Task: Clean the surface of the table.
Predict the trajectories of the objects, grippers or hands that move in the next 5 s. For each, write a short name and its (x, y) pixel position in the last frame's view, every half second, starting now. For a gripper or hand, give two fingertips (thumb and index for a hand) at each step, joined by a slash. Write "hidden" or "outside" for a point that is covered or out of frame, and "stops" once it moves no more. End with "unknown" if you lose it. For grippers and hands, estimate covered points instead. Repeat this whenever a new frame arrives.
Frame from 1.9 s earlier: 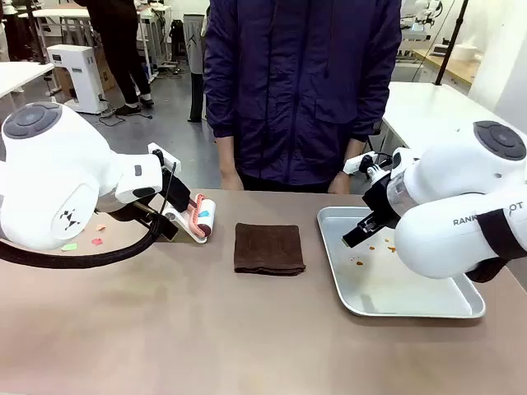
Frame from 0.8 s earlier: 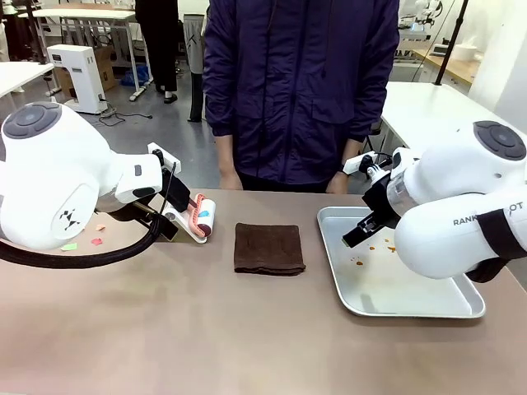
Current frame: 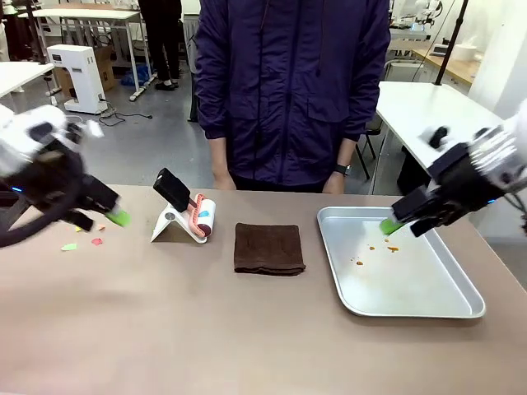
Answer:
robot's left gripper: (135, 230)/(104, 232) outside outside (5, 139)/(7, 183) outside/(1, 184) (56, 118)/(46, 156) (121, 136)/(101, 165) (166, 168)/(144, 193) (169, 176)/(145, 199) (168, 176)/(144, 199) (175, 174)/(151, 195)
robot's right gripper: (407, 235)/(377, 233) (480, 203)/(472, 172) outside outside outside (494, 200)/(487, 168) (366, 201)/(342, 179) (326, 230)/(296, 207) (321, 242)/(291, 222) (319, 245)/(289, 225) (306, 244)/(275, 228)

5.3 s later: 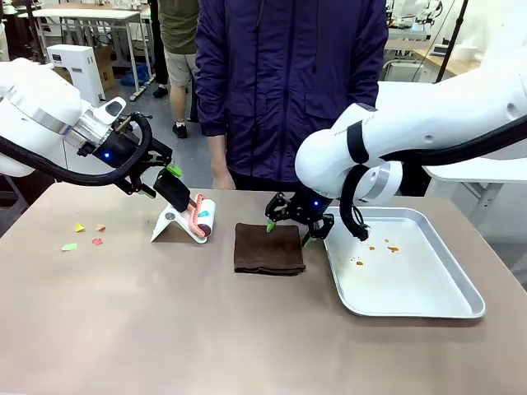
pink lint roller with black handle: (187, 203) (187, 203) (187, 203) (187, 203) (191, 201) (193, 197) (193, 178) (161, 158) (70, 159) (18, 189) (3, 193)
brown cloth: (268, 249) (268, 249) (268, 249) (268, 249) (267, 249) (267, 249) (260, 245) (291, 226) (358, 228) (421, 216) (438, 214)
robot's left gripper: (180, 176)/(157, 196) (182, 175)/(160, 195) (183, 176)/(162, 195) (178, 186)/(175, 190) (180, 185)/(175, 190) (180, 184)/(175, 189) (180, 170)/(176, 176) (146, 143)/(145, 151) (30, 146)/(35, 155) outside outside
robot's right gripper: (301, 245)/(269, 230) (303, 248)/(270, 236) (302, 249)/(269, 240) (287, 250)/(283, 249) (291, 249)/(280, 246) (285, 248)/(283, 247) (273, 237)/(271, 236) (289, 197)/(289, 195) (365, 205)/(365, 202) (427, 191)/(428, 188) (457, 193)/(458, 190)

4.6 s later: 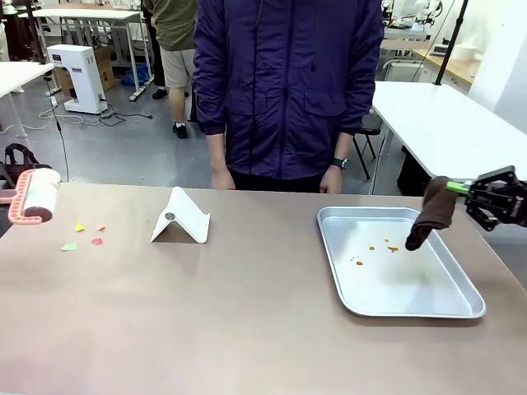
brown cloth: (433, 213) (440, 214) (441, 215) (441, 215) (441, 215) (441, 215) (441, 215) (431, 219) (422, 224) (406, 234) (389, 244)
hand on the left: (234, 192)/(226, 203) (236, 193)/(227, 204) (236, 193)/(228, 205) (236, 193)/(228, 205) (236, 193)/(227, 205) (233, 193)/(225, 205) (234, 193)/(226, 205) (233, 194)/(224, 206) (231, 195)/(223, 207) (225, 194)/(217, 206) (218, 194)/(211, 205)
hand on the right: (320, 191)/(329, 202) (321, 191)/(329, 202) (322, 191)/(330, 202) (323, 190)/(331, 198) (336, 165)/(338, 178) (347, 163)/(368, 184) (350, 160)/(372, 181) (347, 161)/(369, 182) (343, 162)/(366, 184) (333, 175)/(349, 189) (322, 188)/(332, 195)
robot's right gripper: (439, 190)/(440, 187) (455, 193)/(456, 190) (456, 194)/(457, 191) (456, 194)/(457, 191) (456, 194)/(457, 191) (456, 194)/(457, 191) (456, 194)/(457, 191) (435, 195)/(435, 192) (426, 206)/(424, 205) (391, 233)/(389, 232) (368, 239)/(366, 238)

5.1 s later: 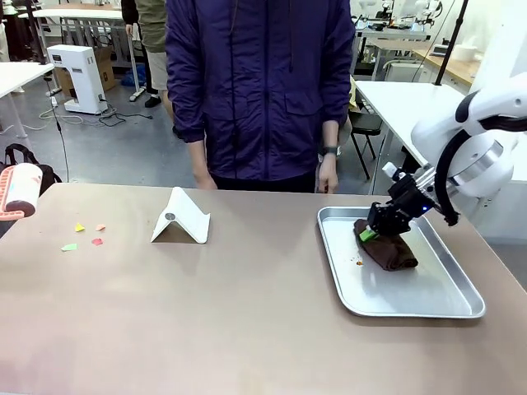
brown cloth: (385, 246) (379, 251) (372, 255) (390, 250) (393, 244) (369, 211) (402, 211) (428, 223) (431, 228) stops
hand on the left: (217, 193)/(210, 205) (214, 200)/(207, 211) (211, 206)/(203, 217) (217, 196)/(209, 207) (231, 196)/(223, 207) (240, 194)/(231, 206) stops
hand on the right: (320, 191)/(329, 197) (320, 195)/(328, 203) (319, 200)/(327, 210) (319, 191)/(327, 197) (321, 193)/(329, 203) (329, 195)/(337, 206) stops
robot's right gripper: (364, 240)/(362, 239) (344, 252)/(343, 251) (360, 258)/(359, 257) (378, 251)/(376, 251) (382, 235)/(380, 233) (377, 194)/(377, 191) (403, 179)/(403, 176) (442, 203)/(442, 200) (437, 205)/(437, 202) stops

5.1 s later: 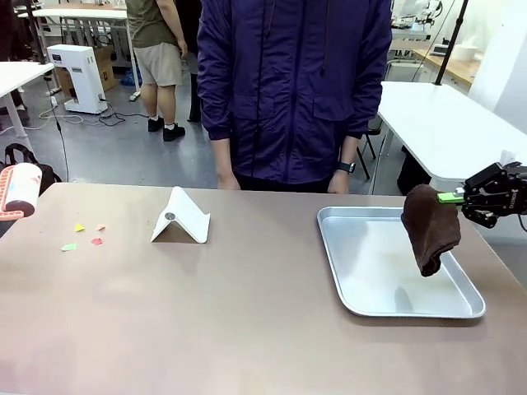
pink lint roller with black handle: (2, 193) (3, 198) (23, 225) (42, 233) (60, 229) (77, 224) (78, 193) (12, 190) (1, 221) (2, 214) (2, 214)
yellow paper scrap: (79, 227) (79, 227) (79, 227) (84, 223) (93, 216) (102, 209) (119, 174) (67, 160) (11, 191) (12, 184) (12, 184)
green paper scrap: (69, 247) (69, 247) (69, 247) (79, 241) (97, 232) (114, 223) (124, 196) (61, 200) (5, 230) (5, 225) (5, 225)
red paper scrap: (97, 241) (97, 241) (97, 241) hidden hidden hidden (105, 190) hidden hidden hidden hidden
robot's left gripper: outside outside outside outside (18, 225)/(15, 233) (56, 215)/(53, 223) (63, 192)/(62, 199) outside outside outside outside

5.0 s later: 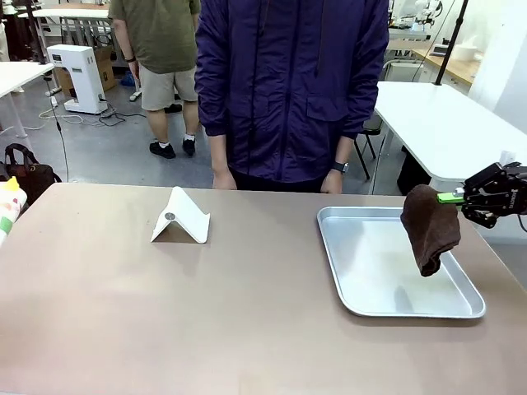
pink lint roller with black handle: (2, 214) (3, 214) (15, 174) (148, 137) (182, 167) (189, 193) (189, 195) (189, 196) (188, 196) (186, 204) (187, 208)
brown cloth: (430, 227) (431, 228) (369, 192) (266, 188) (258, 226) (279, 242) (286, 244) stops
yellow paper scrap: (12, 184) (12, 184) (71, 146) (207, 132) (217, 171) (221, 196) (221, 200) hidden hidden hidden hidden
green paper scrap: (5, 225) (6, 225) (57, 188) (202, 154) hidden hidden hidden hidden hidden hidden hidden
red paper scrap: hidden hidden hidden (179, 147) (199, 182) (205, 206) (206, 209) (205, 209) (204, 210) (203, 217) (207, 221)
robot's left gripper: outside outside outside (120, 114)/(119, 124) (169, 147)/(163, 152) (180, 172)/(173, 176) (182, 175)/(174, 180) (181, 174)/(174, 179) (182, 179)/(175, 184) (177, 186)/(170, 190) (179, 191)/(171, 194)
robot's right gripper: (437, 203)/(437, 200) (439, 204)/(439, 201) (367, 164)/(367, 162) (270, 158)/(269, 155) (255, 204)/(254, 202) (290, 224)/(288, 222) (299, 230)/(297, 228) stops

